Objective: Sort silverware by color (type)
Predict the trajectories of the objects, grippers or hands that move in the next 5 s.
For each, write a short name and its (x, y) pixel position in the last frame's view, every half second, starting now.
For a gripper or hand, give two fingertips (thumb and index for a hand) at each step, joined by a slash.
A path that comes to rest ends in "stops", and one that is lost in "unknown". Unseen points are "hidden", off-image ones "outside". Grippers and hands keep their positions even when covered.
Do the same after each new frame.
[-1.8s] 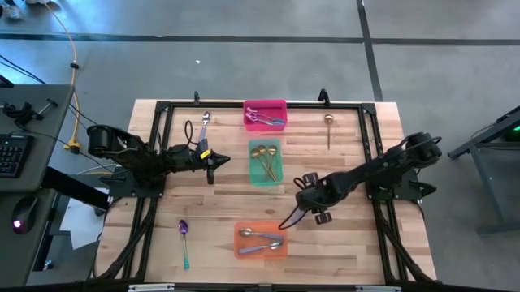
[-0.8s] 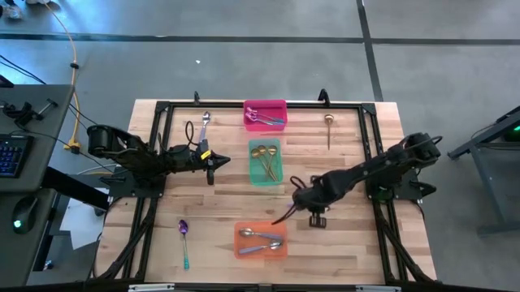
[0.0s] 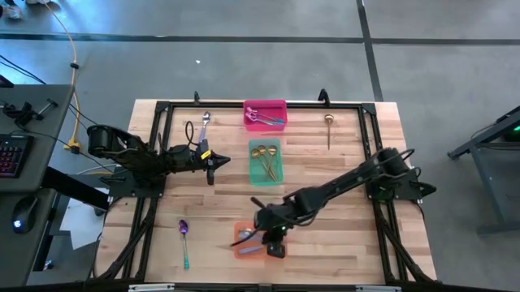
gold spoon: (329, 131) (329, 131) (329, 131) (329, 131) (329, 131) (329, 131) (329, 131) (328, 132) (326, 137) (303, 147) (274, 155)
robot's right gripper: (264, 242)/(264, 241) (264, 237)/(264, 234) (266, 239)/(264, 233) (281, 199)/(281, 199) (300, 161)/(300, 161) (329, 128)/(333, 127) (327, 125)/(333, 124) (325, 129)/(327, 129) (318, 137)/(318, 137) (299, 146)/(299, 146) (269, 148)/(269, 148)

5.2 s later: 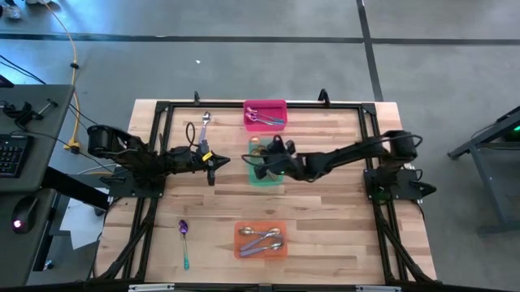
robot's left gripper: (231, 160)/(231, 160) (231, 160)/(231, 160) (231, 160)/(231, 160) (230, 160)/(230, 160) (231, 165)/(231, 165) (237, 181)/(237, 181) (233, 205)/(234, 206) (193, 216)/(196, 223) (182, 215)/(186, 224) (180, 217)/(183, 226) (181, 223)/(182, 231)
robot's right gripper: (261, 151)/(261, 151) (263, 152)/(263, 152) (262, 155)/(265, 153) (270, 157)/(272, 154) (270, 175)/(270, 175) (290, 169)/(290, 169) (290, 170)/(290, 170) (290, 170)/(290, 170) (291, 178)/(291, 178) stops

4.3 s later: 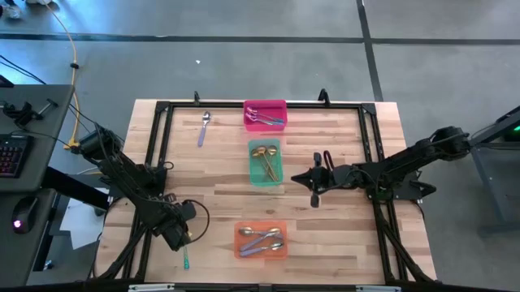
iridescent purple and teal spoon: (184, 243) (184, 247) (184, 250) (184, 252) (182, 245) (182, 245) (183, 245) (183, 245) (182, 245) (188, 232) (205, 198)
robot's left gripper: (181, 216)/(184, 225) (179, 219)/(181, 228) (181, 225)/(182, 230) (186, 228)/(186, 229) (194, 223)/(194, 223) (195, 224)/(196, 228) (186, 235)/(190, 243) (184, 234)/(189, 241) (184, 234)/(185, 236) (196, 222)/(196, 222) (213, 192)/(213, 192)

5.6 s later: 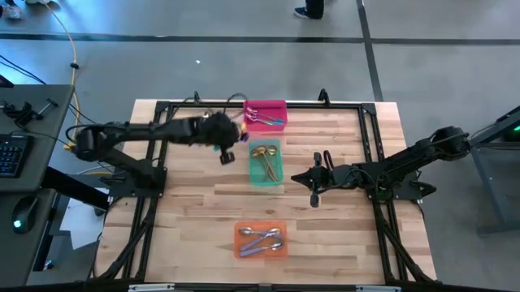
iridescent purple and teal spoon: (232, 142) (254, 115) (266, 107) (265, 109) (265, 111) (264, 113) stops
human hand: outside (226, 290)/(230, 284) (244, 271)/(249, 263) (242, 270)/(247, 262) (239, 270)/(245, 262) (234, 272)/(240, 263) (229, 274)/(236, 264) (224, 280)/(232, 269) outside outside outside
robot's left gripper: (237, 142)/(237, 142) (259, 115)/(259, 115) (273, 106)/(273, 106) (272, 108)/(272, 108) (270, 110)/(270, 110) (267, 110)/(268, 111) (268, 104)/(268, 105) (266, 102)/(266, 102) (248, 102)/(248, 102) (210, 119)/(211, 120) (197, 127)/(202, 130)
robot's right gripper: (291, 179)/(291, 179) (291, 169)/(291, 169) (291, 156)/(291, 156) (292, 155)/(292, 155) (292, 155)/(292, 155) (292, 155)/(292, 155) (292, 155)/(292, 155) (290, 158)/(290, 158) (291, 149)/(291, 149) stops

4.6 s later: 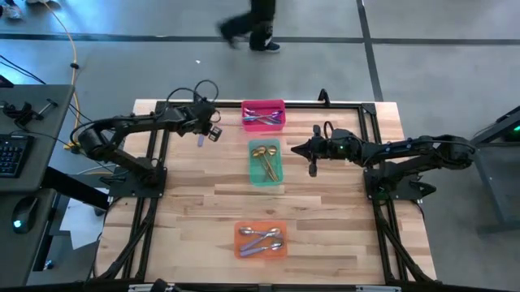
lavender-handled silver spoon: (203, 129) (203, 129) (203, 129) (207, 131) (213, 140) (217, 152) (218, 153) (217, 155) (216, 158) (220, 170) (237, 199)
robot's left gripper: (206, 123)/(209, 125) (199, 127)/(205, 129) (202, 126)/(207, 127) (204, 128)/(206, 129) (214, 139)/(214, 139) (227, 158)/(227, 159) (215, 150)/(218, 152) (217, 146)/(222, 150) (222, 150)/(222, 150) (227, 159)/(227, 159) (243, 192)/(243, 193)
robot's right gripper: (291, 150)/(291, 150) (291, 150)/(291, 150) (291, 152)/(291, 152) (290, 158)/(290, 158) (290, 160)/(290, 160) (290, 161)/(290, 161) stops

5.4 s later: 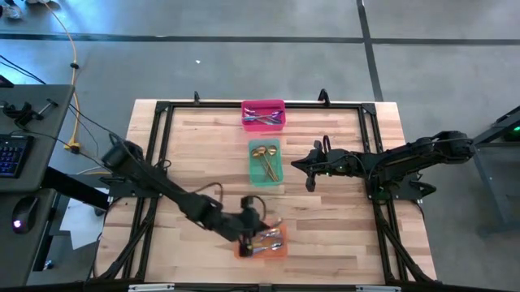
lavender-handled silver spoon: (260, 240) (260, 240) (260, 238) (260, 235) (260, 226) (261, 227) (261, 226) stops
lavender-handled silver spoon: (264, 230) (262, 238) (262, 233) (262, 228) (262, 221) stops
orange plastic bin: (261, 240) (261, 240) (260, 238) (260, 235) (260, 225) (260, 225) (260, 224) stops
lavender-handled silver spoon: (261, 234) (261, 234) (261, 231) (261, 229) (262, 219) stops
lavender-handled silver spoon: (261, 249) (261, 249) (260, 248) (260, 247) (258, 238) (258, 238) (259, 237) (261, 235) stops
robot's left gripper: (268, 226)/(268, 226) (268, 237)/(268, 237) (266, 235)/(266, 237) (269, 223)/(269, 223) (274, 215)/(274, 215) (281, 212)/(281, 212) (280, 215)/(280, 215) (280, 208)/(280, 208) (273, 201)/(273, 201) (250, 174)/(250, 174) (232, 158)/(232, 158)
robot's right gripper: (291, 164)/(291, 164) (291, 165)/(291, 165) (291, 165)/(291, 165) (292, 165)/(292, 165) (291, 164)/(291, 164) (291, 164)/(291, 164) (291, 164)/(291, 164) (291, 164)/(291, 164) (296, 162)/(296, 162) (308, 153)/(308, 153) (316, 144)/(316, 144)

